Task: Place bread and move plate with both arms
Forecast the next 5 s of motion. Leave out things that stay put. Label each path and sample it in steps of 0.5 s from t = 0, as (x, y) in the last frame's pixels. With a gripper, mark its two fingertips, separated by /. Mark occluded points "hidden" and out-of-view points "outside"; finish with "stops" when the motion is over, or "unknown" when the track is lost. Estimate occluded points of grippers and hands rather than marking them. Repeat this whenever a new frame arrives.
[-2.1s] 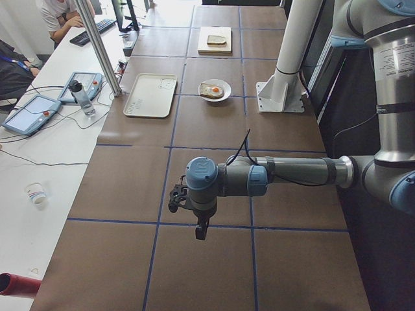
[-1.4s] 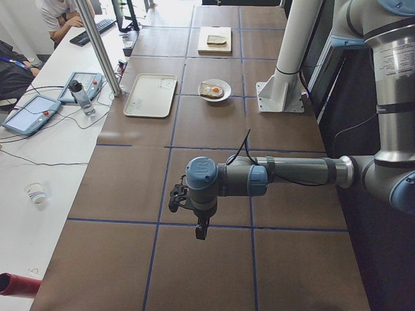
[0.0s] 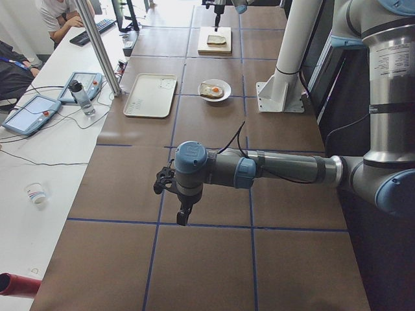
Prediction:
slice of bread: (217, 40) (217, 40) (217, 40) (217, 40) (217, 41) (217, 43) (216, 47) (211, 57) (206, 67) (206, 75) (209, 80)
robot's right gripper: (217, 31)/(218, 28) (219, 36)/(220, 33) (221, 39)/(221, 36) (221, 40)/(221, 37) (221, 40)/(221, 39) (221, 39)/(221, 39) (219, 40)/(219, 40) (209, 46)/(209, 46) (207, 61)/(207, 61) (214, 75)/(214, 75) (216, 81)/(216, 81)

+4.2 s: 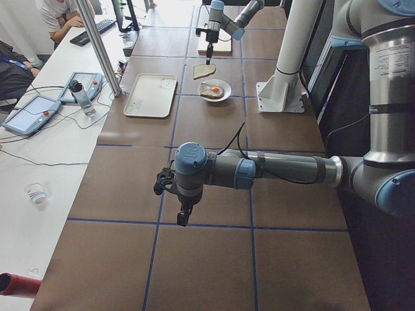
slice of bread: (204, 71) (207, 77) (210, 82) (212, 87) stops
robot's left gripper: (185, 222)/(194, 200) (185, 223)/(194, 200) (185, 222)/(194, 200) (185, 222)/(194, 199) (184, 220)/(193, 198) (178, 213)/(188, 192) (176, 186)/(184, 166) (185, 152)/(187, 133) (196, 124)/(195, 106) (210, 110)/(208, 93) (220, 102)/(217, 86)
robot's right gripper: (209, 67)/(209, 67) (216, 79)/(216, 79) (216, 82)/(216, 82) (216, 83)/(216, 83) (208, 75)/(210, 73) (195, 56)/(196, 52) (194, 32)/(192, 26) (204, 13)/(200, 8) (213, 6)/(210, 1) stops

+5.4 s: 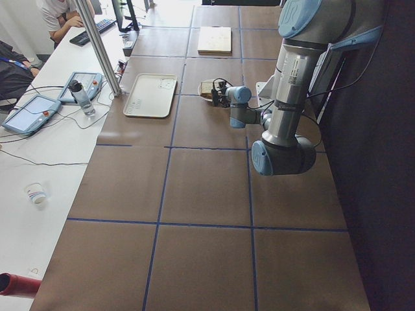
slice of bread: (212, 88) (212, 88) (212, 87) (212, 85) (212, 84) (212, 82) (196, 81) (179, 81) (162, 80) (157, 83) (153, 87)
white plate: (215, 91) (215, 90) (215, 90) (215, 88) (215, 86) (215, 84) (199, 84) (183, 83) (167, 83) (161, 86) (157, 89)
toast with fried egg: (211, 91) (211, 91) (211, 91) (211, 89) (211, 87) (211, 85) (196, 85) (179, 84) (163, 84) (158, 87) (154, 90)
robot's left gripper: (221, 101)/(219, 87) (221, 103)/(219, 92) (220, 103)/(218, 93) (219, 99)/(218, 96) (219, 97)/(219, 96) (219, 91)/(219, 90) (212, 87)/(211, 86) (187, 87)/(187, 87) (167, 92)/(167, 91) (162, 95)/(162, 95) (163, 98)/(161, 94)

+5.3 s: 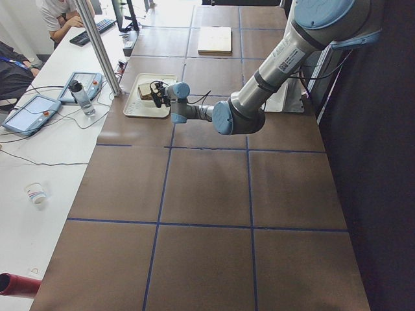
robot's left gripper: (163, 102)/(157, 90) (170, 104)/(165, 89) (181, 108)/(180, 95) (183, 123)/(189, 112) (173, 159)/(182, 145) (184, 202)/(192, 182) (206, 225)/(211, 202) (211, 229)/(216, 206) stops

